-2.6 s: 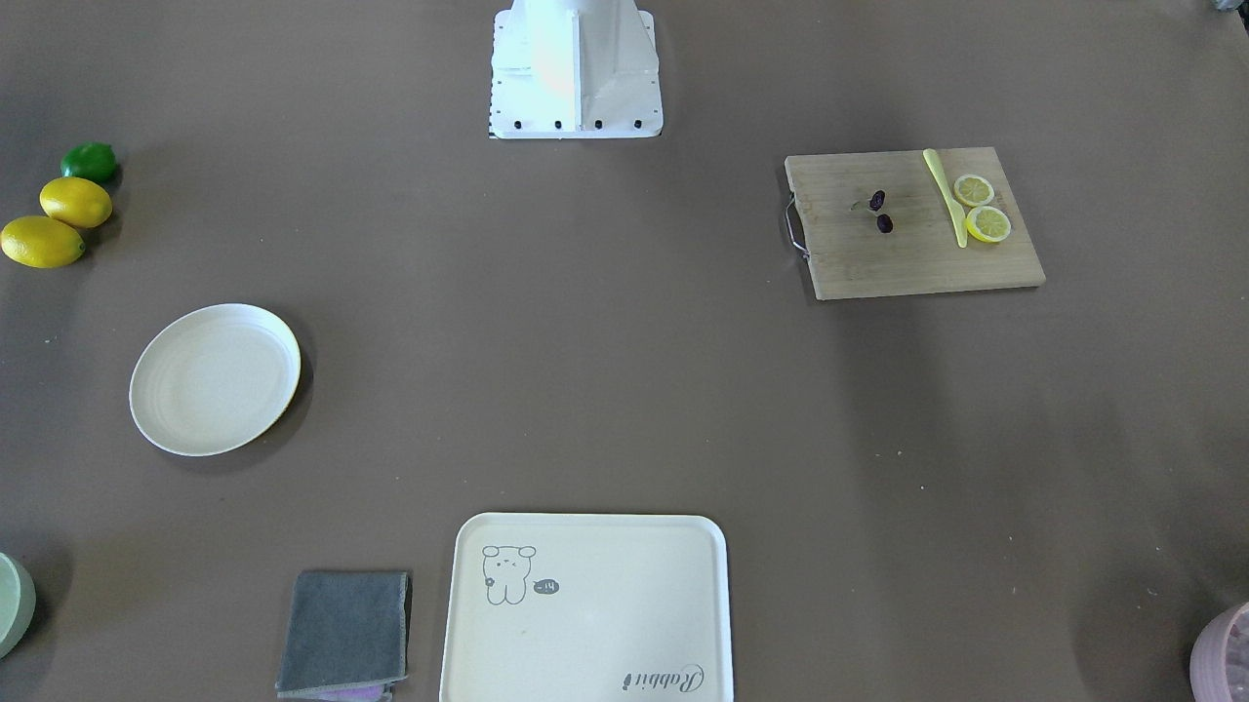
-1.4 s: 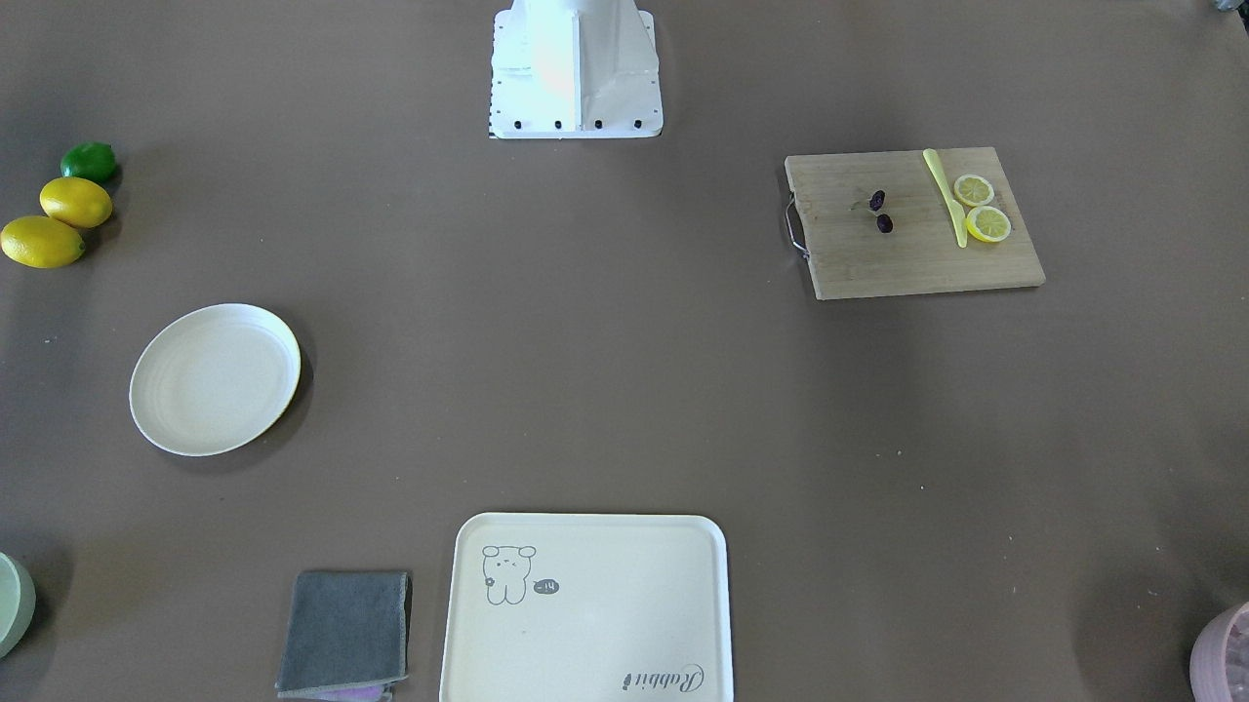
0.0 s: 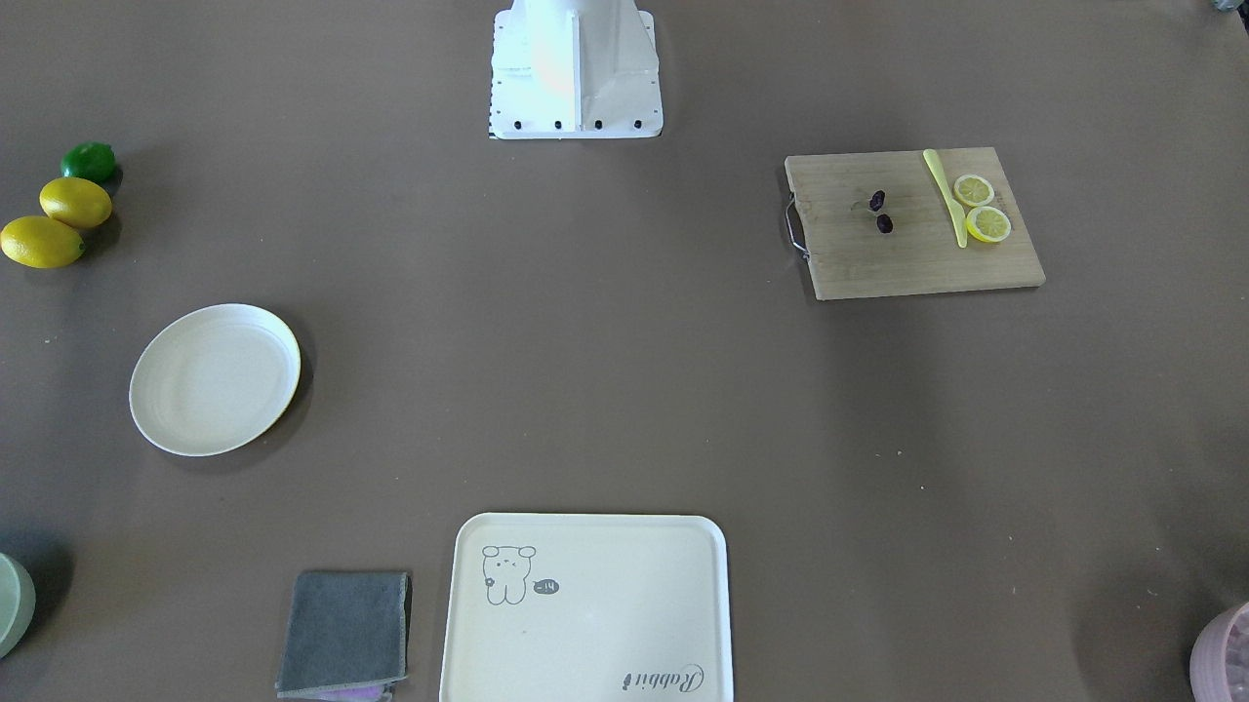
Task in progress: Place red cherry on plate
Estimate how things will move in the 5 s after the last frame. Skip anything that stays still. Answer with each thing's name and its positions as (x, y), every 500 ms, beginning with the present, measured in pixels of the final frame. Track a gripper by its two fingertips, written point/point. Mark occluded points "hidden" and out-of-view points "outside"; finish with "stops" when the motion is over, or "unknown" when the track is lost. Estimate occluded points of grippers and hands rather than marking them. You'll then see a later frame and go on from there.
round white plate: (215, 380) (215, 380) (215, 380) (250, 370) (314, 352) (411, 327) (559, 291) (601, 285) (609, 289) stops
robot's left gripper: outside outside outside outside outside outside outside outside outside outside (1186, 238)/(1122, 224)
robot's right gripper: outside (103, 348)/(34, 359) (173, 373)/(119, 379) (169, 376)/(159, 378) (199, 367)/(195, 367) (352, 332)/(350, 333) (507, 289)/(505, 290) (545, 277)/(543, 277) (553, 289)/(539, 289) (510, 315)/(445, 320) (304, 314)/(224, 325)

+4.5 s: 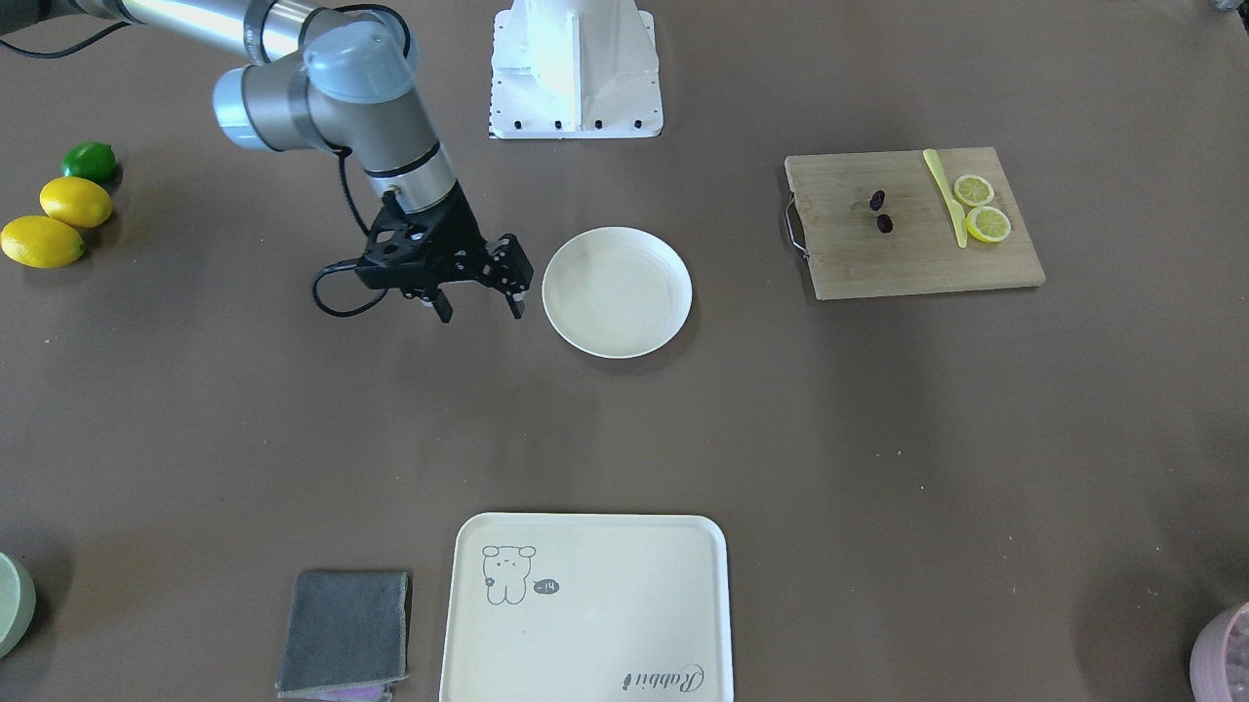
pair of dark red cherries: (878, 211) (878, 211) (878, 211) (878, 211) (878, 211) (878, 211) (881, 212) (858, 218) (806, 229) (743, 248) (679, 269)
robot's left gripper: outside (1194, 240)/(1129, 225) (1008, 231)/(948, 221) (924, 219)/(872, 208) (899, 208)/(865, 201) (889, 202)/(864, 196) (890, 199)/(873, 195) (882, 193)/(877, 192) (823, 200)/(818, 198) (700, 238)/(695, 237) (641, 252)/(628, 248)
robot's right gripper: (516, 314)/(453, 319) (314, 314)/(236, 324) (68, 301)/outside outside outside outside outside outside outside outside outside

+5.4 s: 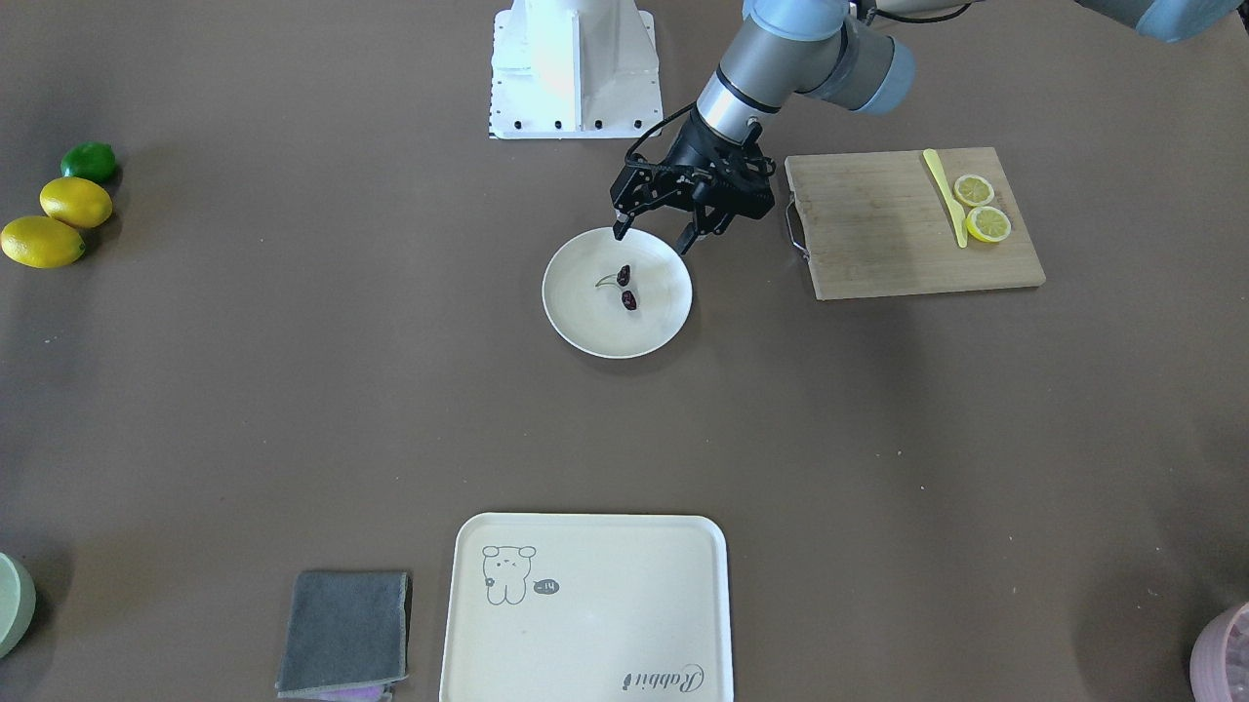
robot's left gripper: (672, 252)/(623, 239) (815, 267)/(747, 260) (1080, 288)/(1006, 292) outside/(1241, 254) outside outside stops

